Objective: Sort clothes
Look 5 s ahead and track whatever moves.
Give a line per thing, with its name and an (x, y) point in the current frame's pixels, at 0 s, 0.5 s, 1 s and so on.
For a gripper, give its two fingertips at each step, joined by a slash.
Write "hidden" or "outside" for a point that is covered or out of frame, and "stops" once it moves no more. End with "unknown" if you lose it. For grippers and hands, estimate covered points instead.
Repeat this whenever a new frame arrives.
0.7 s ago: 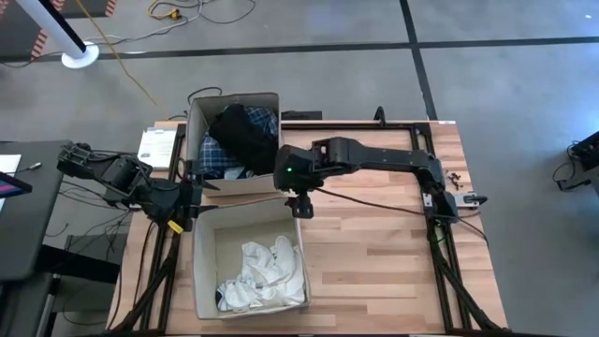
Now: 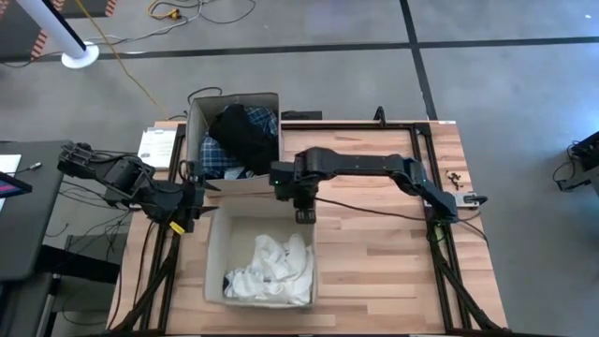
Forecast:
fabric bin with white clothes: (261, 252) (294, 241) (307, 216) (319, 253) (282, 272) (269, 274) stops
robot's left gripper: (221, 191)/(219, 206) (220, 191)/(217, 206) (220, 191)/(217, 206) (220, 191)/(217, 206) (220, 188)/(218, 203) (220, 188)/(219, 203) (220, 188)/(218, 204) (211, 192)/(208, 208) (197, 177)/(195, 192) (196, 198)/(189, 213) (202, 206)/(194, 221)
robot's right gripper: (299, 209)/(298, 202) (324, 190)/(324, 189) (347, 165)/(347, 165) (346, 186)/(346, 186) (305, 213)/(305, 213) (288, 225)/(287, 220) (300, 209)/(299, 190) (337, 234)/(336, 213) (354, 221)/(351, 196) (375, 212)/(372, 188) (374, 220)/(370, 199)

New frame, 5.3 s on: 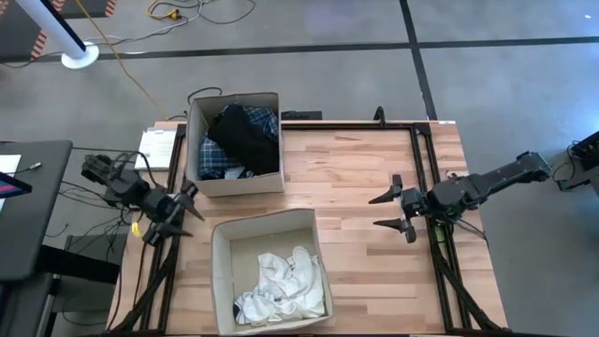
robot's left gripper: (203, 220)/(193, 234) (200, 247)/(187, 259) (206, 256)/(196, 265) (212, 256)/(203, 264) stops

